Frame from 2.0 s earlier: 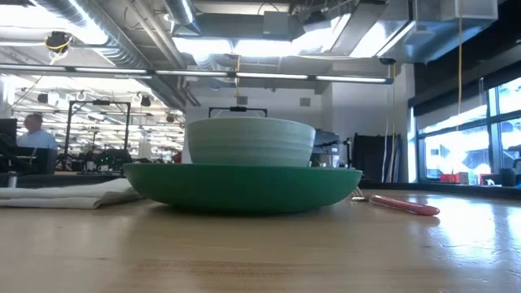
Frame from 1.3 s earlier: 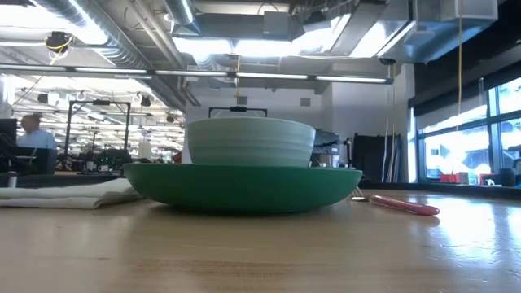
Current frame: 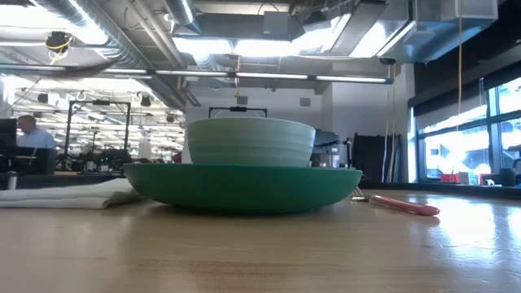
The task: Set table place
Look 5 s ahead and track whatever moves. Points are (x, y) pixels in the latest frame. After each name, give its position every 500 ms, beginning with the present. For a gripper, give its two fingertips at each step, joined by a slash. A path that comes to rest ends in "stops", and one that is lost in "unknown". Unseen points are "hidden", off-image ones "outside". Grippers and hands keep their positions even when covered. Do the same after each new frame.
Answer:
green-handled spoon: (47, 72) (186, 14) (219, 42) (207, 66) (200, 112) (213, 115) (215, 125) (218, 132) stops
robot's left gripper: outside outside (227, 50)/(227, 50) (209, 74)/(209, 74) (201, 116)/(201, 116) (219, 122)/(219, 121) (213, 144)/(213, 143) (230, 146)/(230, 146) (238, 146)/(239, 142) (244, 48)/(245, 43) outside

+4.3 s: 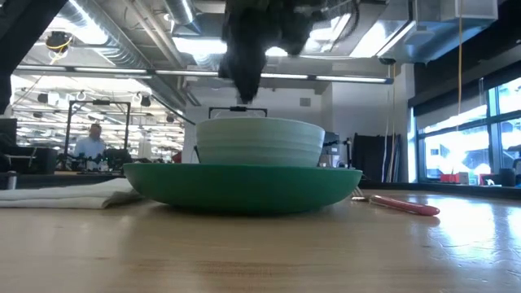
robot's left gripper: (247, 107)/(249, 103) outside outside outside outside outside outside (119, 7)/(117, 4) (120, 11)/(120, 11) (129, 53)/(127, 49) (130, 54)/(127, 47)
robot's right gripper: outside outside outside outside outside outside outside/(442, 2) (449, 16)/(436, 39) (441, 43)/(428, 65) stops

